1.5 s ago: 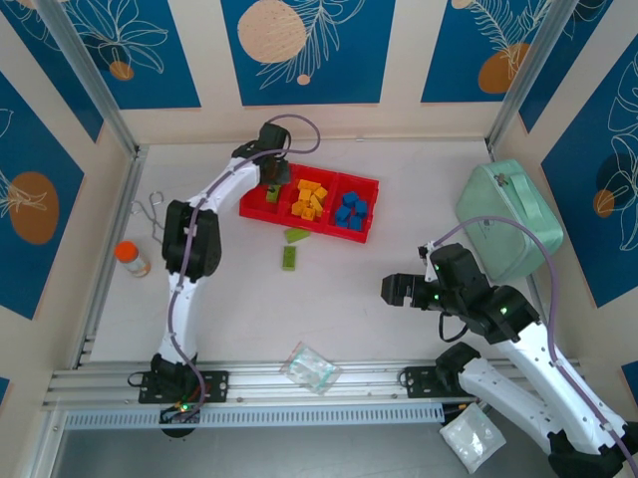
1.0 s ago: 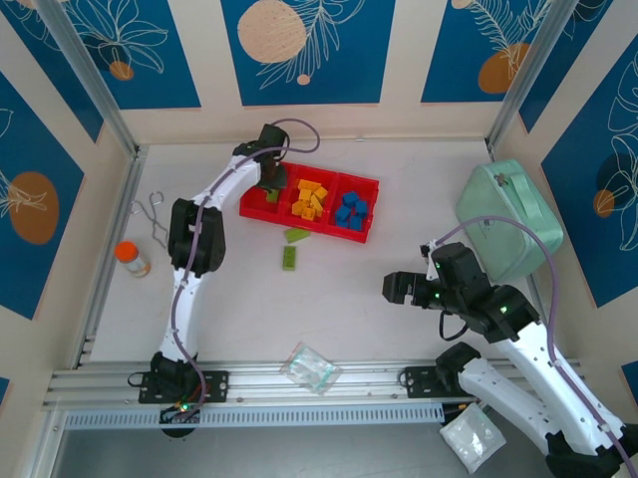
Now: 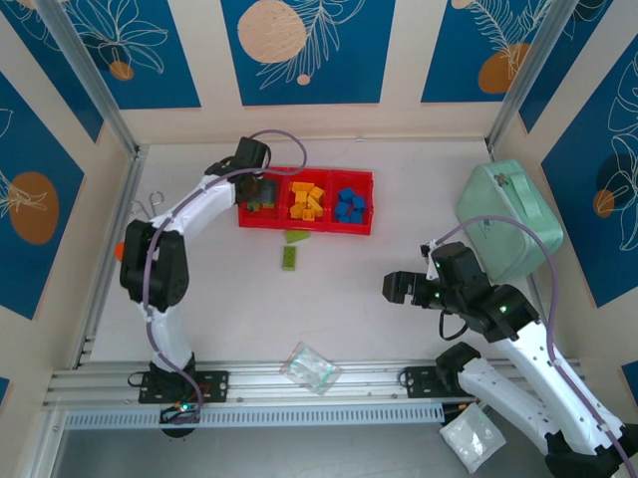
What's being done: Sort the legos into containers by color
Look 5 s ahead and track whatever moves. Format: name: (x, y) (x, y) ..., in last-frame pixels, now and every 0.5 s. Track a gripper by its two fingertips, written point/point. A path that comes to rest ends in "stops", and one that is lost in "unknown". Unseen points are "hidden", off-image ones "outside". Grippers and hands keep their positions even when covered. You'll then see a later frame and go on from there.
green lego brick: (289, 258) hidden hidden hidden hidden hidden hidden (271, 205) hidden hidden hidden
robot's left gripper: (248, 191)/(270, 193) (261, 241)/(292, 246) (268, 263)/(296, 268) (280, 258)/(299, 261) (279, 259)/(289, 260) (247, 210)/(258, 211) (257, 199)/(268, 200) (262, 197)/(275, 198) (255, 201)/(276, 202) (256, 233)/(288, 234) (273, 249)/(305, 251)
robot's right gripper: (389, 284)/(424, 286) (388, 285)/(423, 287) (387, 285)/(423, 287) (388, 285)/(423, 287) (388, 285)/(423, 286) (387, 286)/(423, 287) (386, 287)/(422, 287) (375, 290)/(408, 289) (351, 283)/(380, 276) (348, 284)/(377, 276) (355, 285)/(384, 276)

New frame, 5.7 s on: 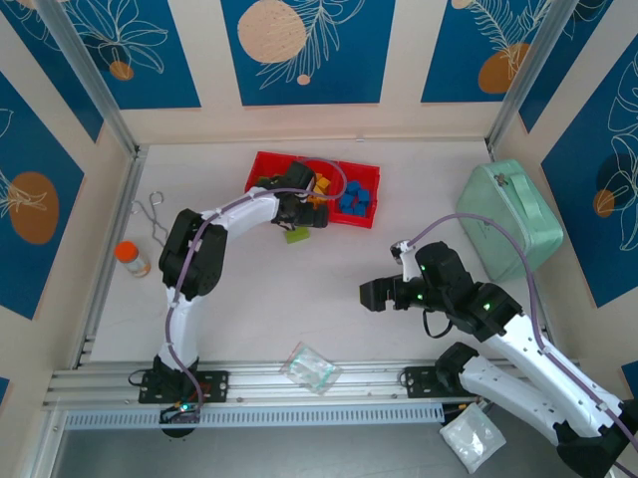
green lego brick: (297, 235) (297, 235) hidden hidden (284, 197) (273, 191) hidden (272, 193) stops
robot's left gripper: (289, 218)/(320, 221) (289, 232)/(315, 241) (294, 242)/(310, 250) (297, 243)/(305, 246) (278, 212)/(287, 214) (262, 170)/(271, 171) (263, 188)/(273, 189) (254, 182)/(277, 185) (231, 179)/(263, 181) (195, 241)/(232, 241) (201, 244)/(237, 248)
robot's right gripper: (362, 289)/(392, 281) (363, 290)/(393, 282) (363, 289)/(394, 281) (365, 288)/(396, 281) (368, 286)/(400, 279) (369, 285)/(401, 279) (369, 287)/(402, 280) (370, 286)/(402, 280) (376, 253)/(411, 250) (419, 220)/(457, 227) (403, 234)/(437, 234)

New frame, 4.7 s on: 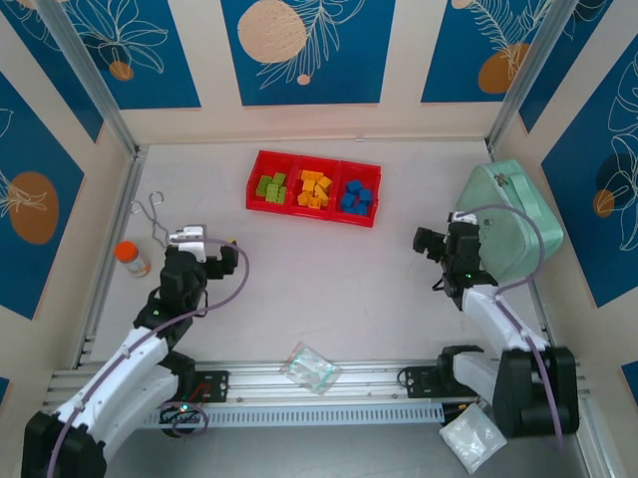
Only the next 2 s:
robot's left gripper: (190, 242)/(227, 241) (199, 233)/(235, 238) (193, 229)/(226, 233) stops
robot's right gripper: (426, 233)/(461, 242) (413, 229)/(445, 232) (409, 224)/(441, 225) stops

